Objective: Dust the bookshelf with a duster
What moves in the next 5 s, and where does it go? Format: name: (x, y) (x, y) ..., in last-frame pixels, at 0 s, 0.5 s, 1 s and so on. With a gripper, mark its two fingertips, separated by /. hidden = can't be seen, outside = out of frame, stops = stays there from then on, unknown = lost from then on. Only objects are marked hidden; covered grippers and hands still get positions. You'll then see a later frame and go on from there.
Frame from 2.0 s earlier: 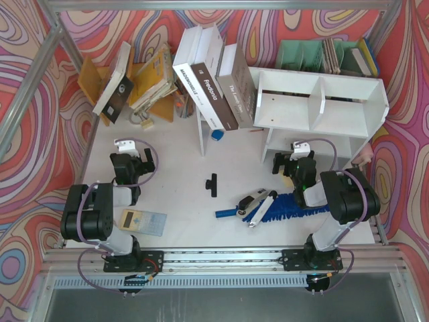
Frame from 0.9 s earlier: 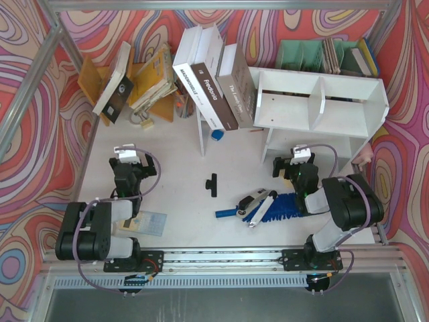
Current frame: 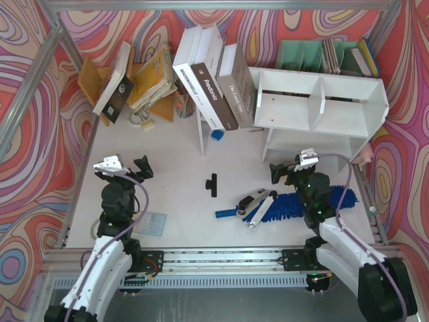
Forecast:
robot's left gripper: (121, 161)/(144, 156) (118, 170)/(136, 157) (117, 180)/(136, 165) (121, 175)/(145, 165) (123, 177)/(146, 168) stops
robot's right gripper: (271, 163)/(293, 157) (275, 161)/(295, 160) (274, 166)/(293, 171) (271, 180)/(291, 186) (241, 192)/(264, 196) (245, 195)/(265, 203) (241, 198)/(256, 204) (241, 200)/(253, 205) (243, 200)/(251, 203) (246, 199)/(253, 203) (248, 195)/(255, 198)

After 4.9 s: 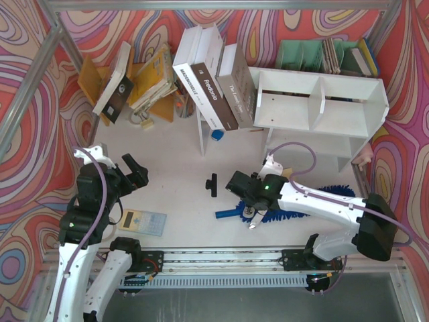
grey and black stapler: (253, 200) (250, 194) (246, 188) (239, 187) (232, 188) stops
robot's right gripper: (248, 196)/(255, 199) (245, 188)/(251, 191) (241, 183)/(247, 186) (232, 182)/(239, 185) (226, 188)/(232, 191) (222, 186)/(233, 192) (233, 182)/(247, 189) (258, 203)/(271, 208) (259, 209)/(269, 213) stops

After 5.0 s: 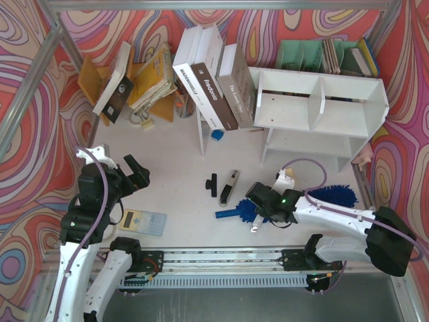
white utility knife: (263, 213) (264, 212) (264, 208) (262, 202) (258, 190) (250, 183) (247, 185) stops
robot's right gripper: (260, 209)/(267, 213) (261, 209)/(267, 212) (262, 206)/(268, 208) (259, 198)/(265, 201) (256, 187)/(262, 190) (246, 178)/(251, 182) (244, 180)/(249, 184) (244, 181)/(249, 185) (241, 177)/(254, 187) (248, 179)/(261, 190) (262, 190)/(275, 202)

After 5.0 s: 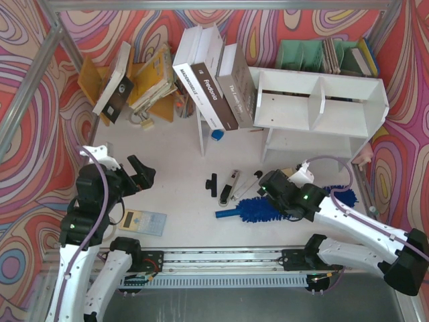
blue fluffy duster: (288, 205) (288, 205) (288, 205) (288, 205) (288, 205) (290, 203) (293, 201) (297, 196) (300, 189) (303, 185) (301, 183)
robot's left gripper: (131, 177)/(154, 170) (155, 174)/(177, 173) (189, 182)/(212, 188) (206, 188)/(228, 197) (212, 191)/(233, 202) (216, 192)/(237, 205) (222, 192)/(243, 207) (228, 197)/(247, 215) (230, 203)/(247, 223) (232, 206)/(244, 220) (240, 216)/(244, 222)
robot's right gripper: (262, 191)/(275, 203) (266, 202)/(280, 213) (278, 201)/(290, 214) (279, 199)/(292, 211) (283, 200)/(294, 213) (290, 201)/(292, 204) (296, 203)/(296, 203) (299, 195)/(300, 195) (303, 189)/(303, 189) (305, 185)/(305, 185) (303, 184)/(304, 184)

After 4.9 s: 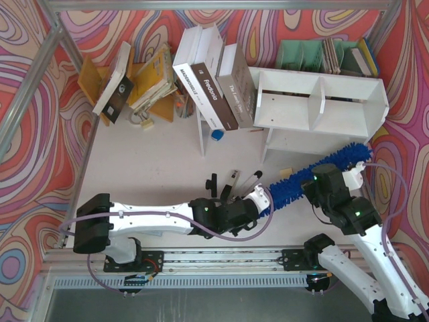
blue fluffy duster: (302, 183) (300, 184) (293, 180) (273, 150) (258, 107) (252, 85) (250, 91) (252, 102) (251, 104) (247, 97) (252, 100)
robot's left gripper: (240, 216)/(244, 222) (243, 217)/(248, 223) (237, 217)/(242, 223) (215, 203)/(220, 209) (211, 179)/(219, 183) (232, 164)/(241, 166) (239, 169)/(248, 169) (243, 181)/(251, 181) (232, 170)/(240, 171) (234, 176)/(242, 177) (234, 173)/(242, 175)
robot's right gripper: (303, 184)/(303, 184) (310, 170)/(317, 181) (327, 150)/(342, 164) (335, 144)/(353, 158) (331, 146)/(348, 160) (324, 149)/(342, 162) (322, 153)/(340, 166) (322, 153)/(339, 167) (321, 154)/(338, 167) (319, 156)/(336, 169) (315, 156)/(337, 166)

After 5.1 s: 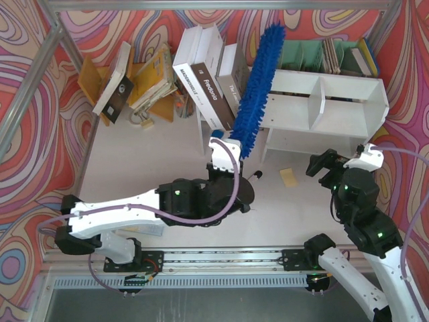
blue fluffy duster: (253, 100) (249, 94) (253, 91) (238, 78) (250, 101) (254, 106) (257, 106) (259, 102) (264, 105) (255, 109) (241, 95)
robot's left gripper: (233, 170)/(241, 172) (228, 165)/(237, 167) (230, 164)/(239, 166) (219, 157)/(227, 158) (228, 174)/(236, 176) (221, 163)/(229, 165) (229, 169)/(237, 171) (219, 169)/(226, 173) (195, 153)/(201, 159) (176, 143)/(180, 151) (164, 118)/(169, 126)

